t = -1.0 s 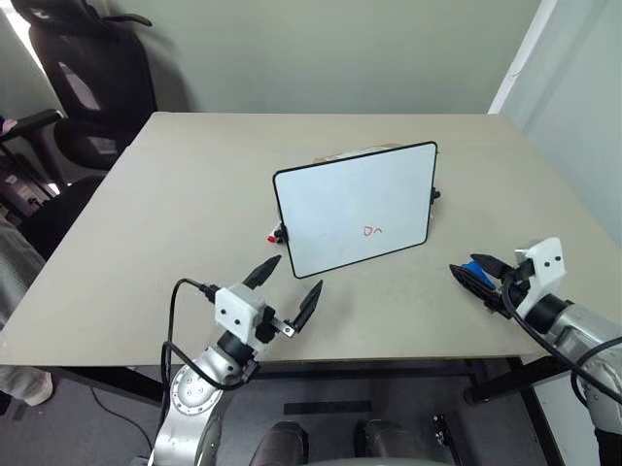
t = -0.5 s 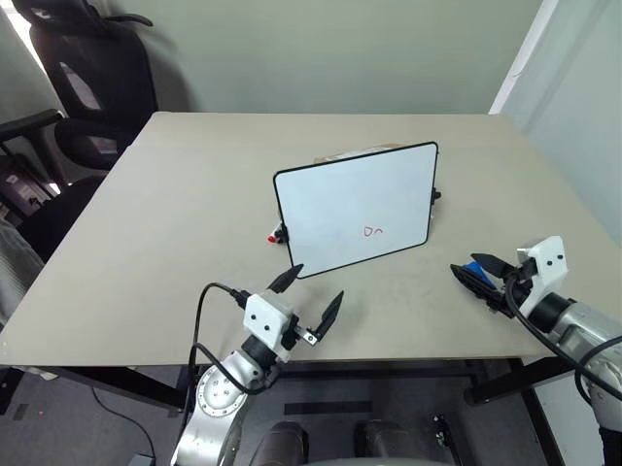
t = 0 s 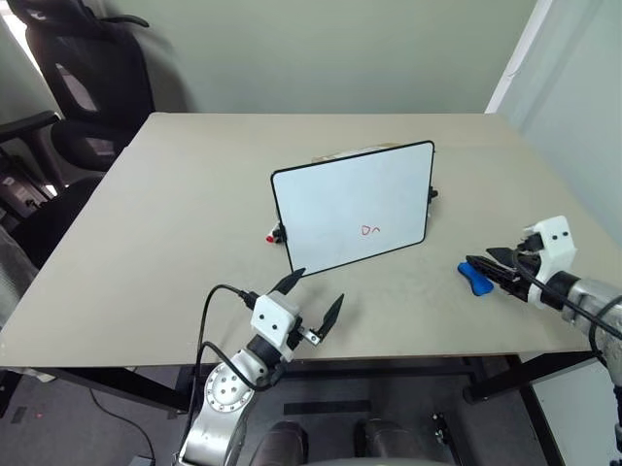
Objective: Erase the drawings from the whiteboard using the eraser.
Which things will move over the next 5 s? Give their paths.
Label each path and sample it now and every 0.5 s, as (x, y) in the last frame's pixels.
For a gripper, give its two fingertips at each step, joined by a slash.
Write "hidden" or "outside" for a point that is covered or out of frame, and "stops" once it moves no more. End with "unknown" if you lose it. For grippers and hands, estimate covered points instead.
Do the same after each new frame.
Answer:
blue eraser: (478, 280) (479, 280) (462, 274) (420, 255) (378, 237) (374, 242) (363, 220) (358, 255) (367, 228) (369, 249) (373, 237)
right gripper: (466, 256)/(486, 249) (465, 269)/(483, 261) (451, 271)/(466, 263) (410, 254)/(424, 246) (370, 237)/(383, 230) (367, 243)/(379, 235) (357, 222)/(368, 214) (351, 256)/(363, 249) (362, 229)/(373, 221) (363, 250)/(375, 243) (367, 238)/(379, 230)

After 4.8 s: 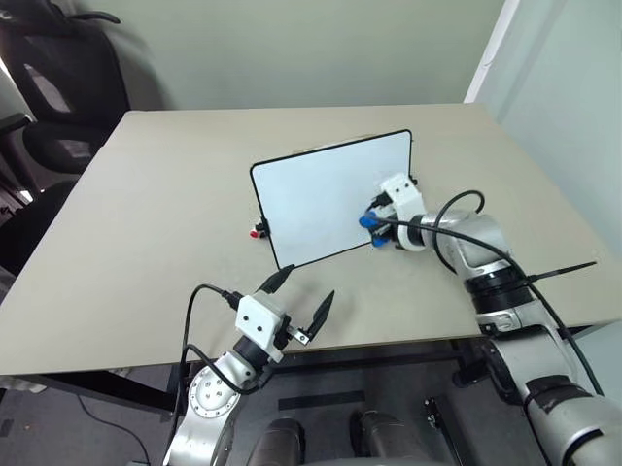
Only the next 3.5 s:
blue eraser: (374, 228) (372, 249) (372, 245) (372, 241) (379, 222) (407, 208) (454, 238) (473, 270)
right gripper: (368, 230)/(380, 221) (365, 250)/(377, 243) (366, 247)/(378, 239) (366, 243)/(378, 235) (372, 223)/(383, 215) (400, 209)/(412, 201) (446, 239)/(460, 232) (461, 267)/(481, 261)

